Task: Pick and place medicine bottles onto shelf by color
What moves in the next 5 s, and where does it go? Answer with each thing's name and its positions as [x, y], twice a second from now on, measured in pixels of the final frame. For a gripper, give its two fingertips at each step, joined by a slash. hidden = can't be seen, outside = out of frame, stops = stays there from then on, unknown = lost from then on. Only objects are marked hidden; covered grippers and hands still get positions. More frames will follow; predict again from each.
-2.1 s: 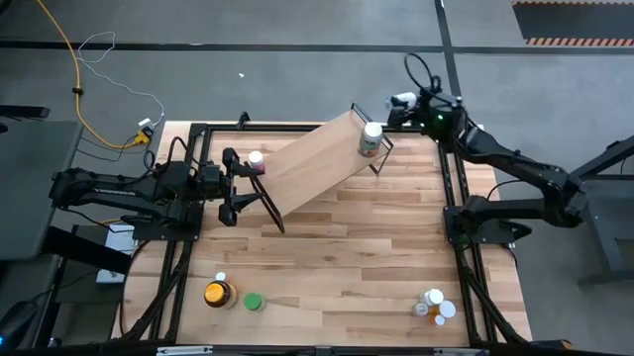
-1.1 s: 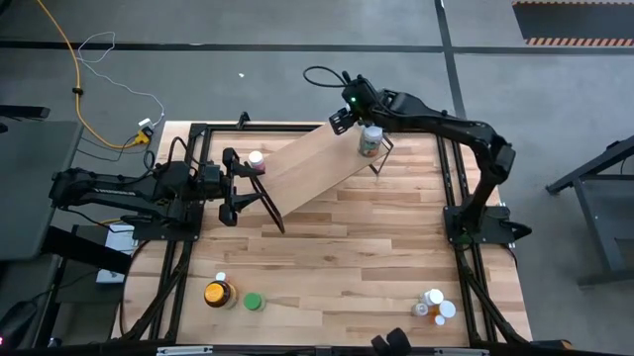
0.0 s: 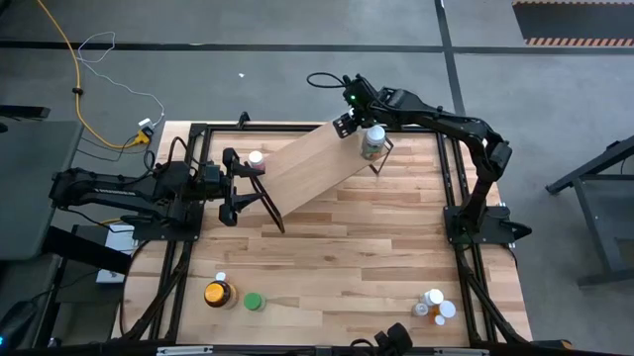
robot's right gripper: [345, 123]/[357, 117] [346, 124]/[358, 117] [350, 124]/[362, 117] [351, 125]/[363, 118] [350, 125]/[363, 118] [350, 125]/[363, 118] [348, 126]/[365, 117] [345, 119]/[362, 110] [355, 115]/[371, 101] [367, 163]/[377, 145] [374, 159]/[385, 142]

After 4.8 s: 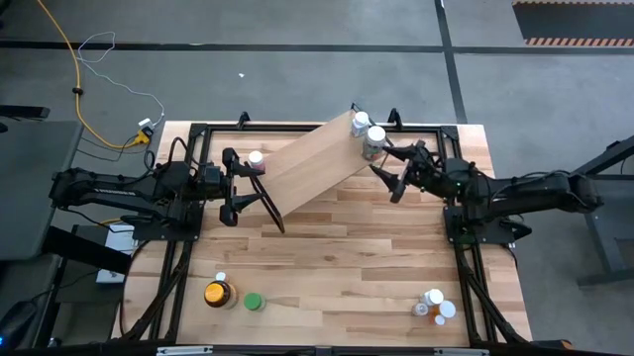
white bottle with blue label: [431, 298] [431, 298] hidden hidden hidden hidden hidden hidden hidden hidden [395, 263]
robot's right gripper: [372, 165]/[381, 147] [374, 158]/[386, 143] [391, 230]/[398, 215] [419, 286]/[433, 271] [428, 306]/[447, 294] [425, 298]/[447, 292] [427, 295]/[448, 290] [426, 296]/[445, 291] [429, 298]/[442, 294] [432, 296]/[442, 291] [411, 272]/[419, 266]

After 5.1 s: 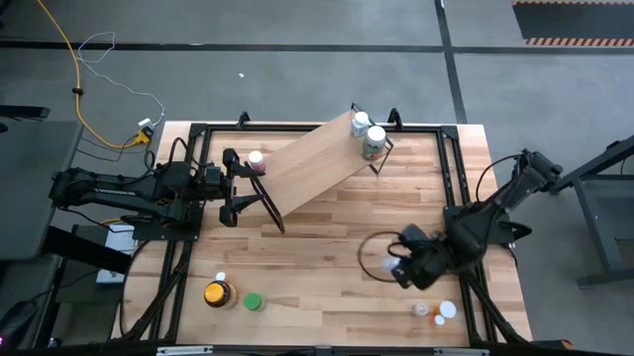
white bottle with blue label: [395, 263] [346, 191] hidden hidden hidden hidden hidden hidden hidden [351, 142] [349, 152]
robot's right gripper: [399, 265]/[407, 258] [347, 196]/[354, 188] [337, 149]/[346, 142] [339, 142]/[348, 136] [343, 140]/[352, 134] [342, 140]/[352, 134] [343, 140]/[352, 134] [343, 140]/[352, 135] [344, 141]/[353, 135] [343, 141]/[355, 134] [340, 140]/[356, 129]

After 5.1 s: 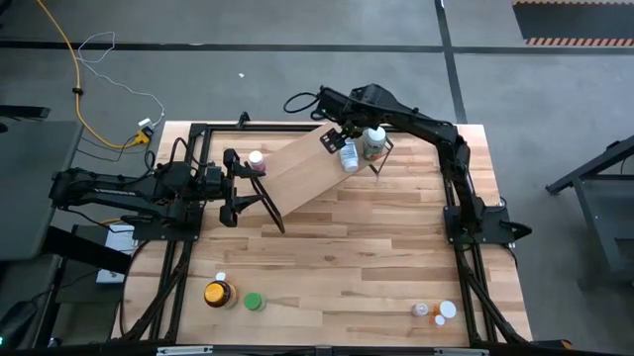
white bottle with blue label: [349, 155] [349, 156] [349, 156] [349, 156] [348, 156] [348, 156] [347, 156] [345, 158] [338, 165] [335, 166] [341, 156]
robot's right gripper: [339, 140]/[354, 129] [334, 169]/[346, 152] [356, 195]/[370, 180] [341, 173]/[359, 166] [342, 170]/[360, 164] [344, 169]/[359, 164] [344, 168]/[355, 165] [336, 173]/[345, 168] [352, 175]/[361, 169] [336, 177]/[345, 173] [344, 163]/[354, 159]

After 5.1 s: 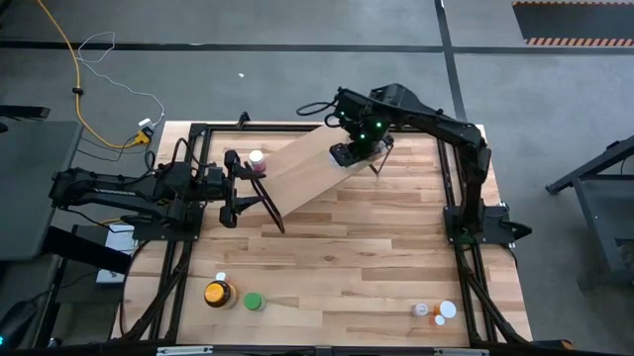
white bottle with blue label: [343, 154] [368, 164] [369, 163] [367, 162] [364, 162] [359, 166] [348, 187] [339, 207] [336, 217] [334, 220] [327, 224]
robot's left gripper: [266, 176]/[266, 196] [266, 178]/[265, 198] [266, 177]/[265, 197] [266, 177]/[265, 197] [266, 177]/[265, 197] [266, 177]/[265, 197] [266, 177]/[265, 197] [267, 184]/[264, 204] [283, 206]/[279, 228] [286, 206]/[285, 226] [309, 211]/[309, 228]
robot's right gripper: [347, 167]/[357, 163] [374, 177]/[384, 174] [368, 174]/[378, 171] [366, 172]/[376, 168] [364, 172]/[374, 168] [361, 169]/[370, 165] [355, 169]/[364, 164] [350, 217]/[352, 205] [346, 225]/[350, 212] [340, 232]/[341, 221] [328, 238]/[328, 226]

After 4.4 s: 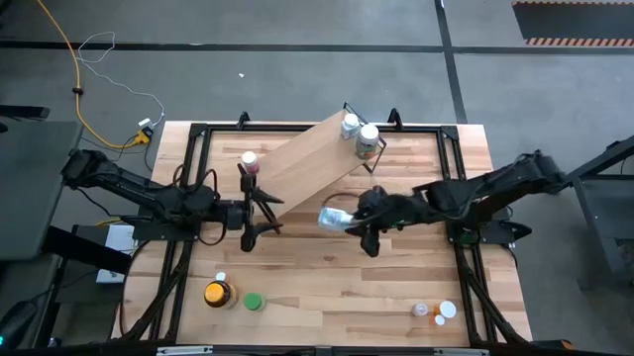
white bottle with blue label: [336, 220] [328, 224] [321, 228] [316, 226] [312, 222] [308, 220] [311, 221] [315, 218] [319, 215] stops
robot's left gripper: [284, 204]/[284, 224] [305, 210]/[306, 227] [312, 218]/[312, 235] [312, 223]/[311, 238] [308, 219]/[309, 229] [301, 212]/[301, 225] [311, 211]/[308, 223] [309, 212]/[306, 224] [316, 209]/[313, 221] [317, 208]/[313, 219] [320, 204]/[316, 222]
robot's right gripper: [345, 231]/[348, 220] [330, 236]/[330, 225] [326, 238]/[326, 226] [326, 238]/[326, 226] [329, 237]/[329, 223] [335, 228]/[339, 210] [315, 232]/[317, 211] [323, 235]/[324, 213] [323, 229]/[322, 206] [324, 223]/[323, 209] [324, 219]/[326, 204]

